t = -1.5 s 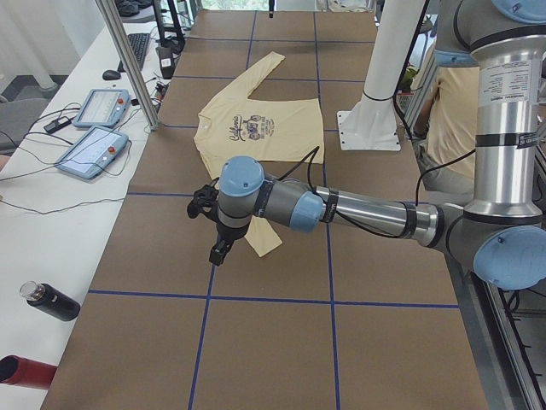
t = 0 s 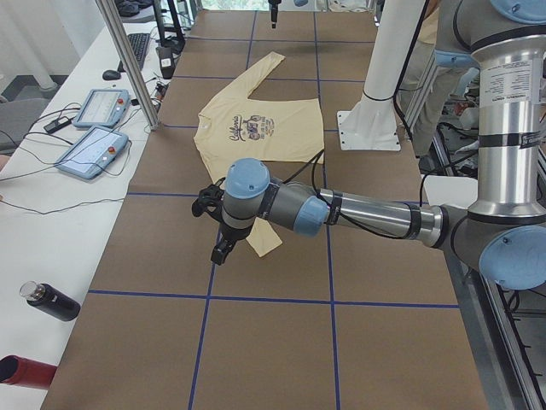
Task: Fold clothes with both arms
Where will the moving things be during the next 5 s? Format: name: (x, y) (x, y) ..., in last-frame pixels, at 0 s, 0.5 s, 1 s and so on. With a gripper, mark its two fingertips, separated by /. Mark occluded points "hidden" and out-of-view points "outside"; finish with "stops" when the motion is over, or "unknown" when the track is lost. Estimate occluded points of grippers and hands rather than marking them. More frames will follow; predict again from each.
robot's right gripper: (275, 30)/(276, 25) (274, 43)/(278, 38) (268, 49)/(273, 44) (268, 52)/(274, 47) (269, 54)/(274, 49) (269, 55)/(275, 50) (270, 55)/(275, 51) (270, 55)/(274, 52) (272, 55)/(273, 54) (265, 53)/(265, 53) (244, 74)/(245, 74)

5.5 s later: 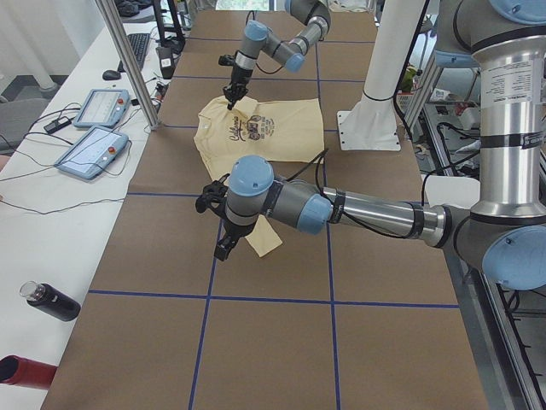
robot's left gripper: (223, 256)/(242, 232) (228, 255)/(246, 230) (232, 257)/(249, 232) (237, 256)/(253, 230) (242, 260)/(255, 236) (254, 265)/(265, 243) (256, 260)/(265, 244) (256, 259)/(263, 246) (258, 258)/(265, 247) (261, 257)/(264, 251) (263, 242)/(263, 242)
robot's right gripper: (230, 108)/(230, 108) (223, 132)/(223, 132) (209, 135)/(211, 135) (200, 130)/(213, 132) (212, 118)/(226, 121) (217, 116)/(230, 119) (222, 118)/(234, 120) (224, 120)/(236, 121) (224, 120)/(236, 122) (224, 120)/(236, 121) (228, 112)/(240, 114)

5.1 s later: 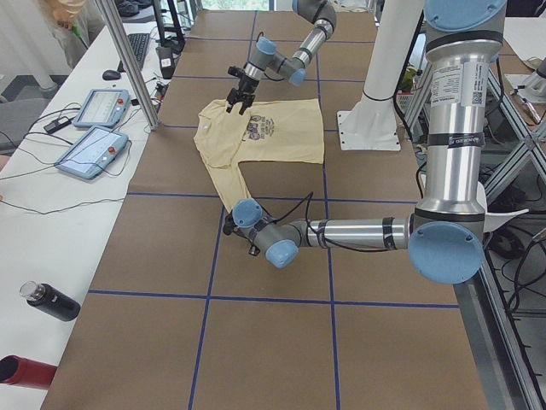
pale yellow long-sleeve shirt: (253, 147) (254, 141) (255, 136) (256, 133) stops
robot's left gripper: (263, 235)/(263, 235) (248, 166)/(248, 166) (237, 109)/(237, 109) (220, 74)/(220, 74) (216, 73)/(216, 73) (218, 78)/(216, 75) (227, 80)/(221, 64) (247, 98)/(243, 81) (246, 114)/(243, 96) stops
robot's right gripper: (230, 108)/(242, 110) (240, 88)/(248, 86) (250, 67)/(256, 63) (253, 66)/(258, 62) (253, 68)/(258, 63) (254, 70)/(259, 65) (254, 76)/(261, 74) (272, 86)/(282, 85) (298, 92)/(310, 91) (308, 95)/(320, 94) (313, 98)/(324, 97)

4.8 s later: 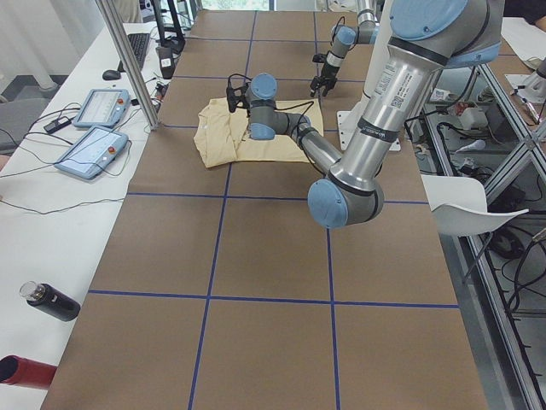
robot's left gripper: (248, 116)/(246, 98) (248, 119)/(246, 101) (248, 119)/(246, 101) (248, 120)/(245, 102) (248, 120)/(246, 102) (263, 135)/(260, 118) (295, 152)/(291, 138) (311, 165)/(307, 153) (319, 166)/(315, 155) (325, 166)/(321, 155) (325, 167)/(322, 157)
robot's right gripper: (312, 97)/(323, 96) (313, 99)/(323, 98) (313, 99)/(320, 99) (314, 100)/(319, 99) (315, 98)/(315, 98) (318, 97)/(318, 97) (324, 97)/(324, 97) stops

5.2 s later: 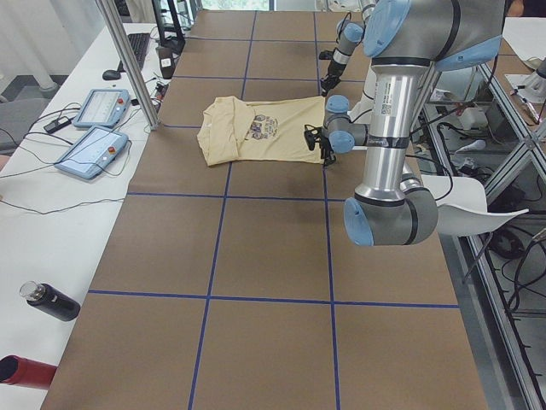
pale yellow long-sleeve shirt: (260, 131) (260, 131) (260, 131) (262, 130) (267, 128) (268, 127) (261, 128) (255, 129) (248, 130) stops
robot's left gripper: (325, 166)/(322, 158) (326, 165)/(323, 158) (325, 164)/(324, 159) (324, 160)/(324, 160) (335, 142)/(335, 142) (334, 126)/(334, 126) (297, 123)/(297, 123) (254, 139)/(254, 139) (235, 147)/(235, 147) (228, 148)/(228, 148) (224, 151)/(224, 151)
robot's right gripper: (323, 96)/(324, 96) (323, 96)/(324, 96) (323, 96)/(324, 96) (323, 96)/(324, 96) (328, 91)/(328, 91) (320, 81)/(320, 81) (285, 79)/(285, 79) (250, 83)/(250, 83) (231, 85)/(231, 85) (224, 89)/(224, 89) (220, 95)/(220, 95)

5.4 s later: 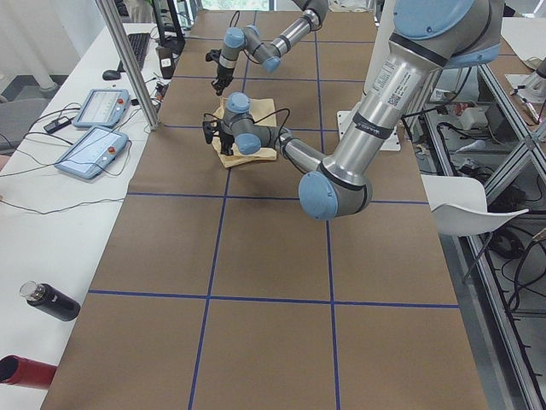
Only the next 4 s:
pale yellow long-sleeve shirt: (245, 132) (245, 132) (245, 132) (245, 132) (245, 132) (245, 132) (251, 129) (263, 124) (275, 118)
robot's left gripper: (219, 155)/(219, 153) (213, 155)/(211, 146) (218, 148)/(216, 139) (221, 148)/(219, 139) (221, 147)/(219, 138) (221, 147)/(219, 138) (221, 147)/(219, 138) (224, 129)/(223, 120) (234, 117)/(233, 107)
robot's right gripper: (216, 95)/(219, 94) (208, 86)/(220, 82) (237, 84)/(250, 82) (255, 93)/(268, 93) (262, 98)/(275, 98) (264, 99)/(274, 99) (268, 101)/(270, 101) (281, 93)/(282, 93) (321, 89)/(321, 88)

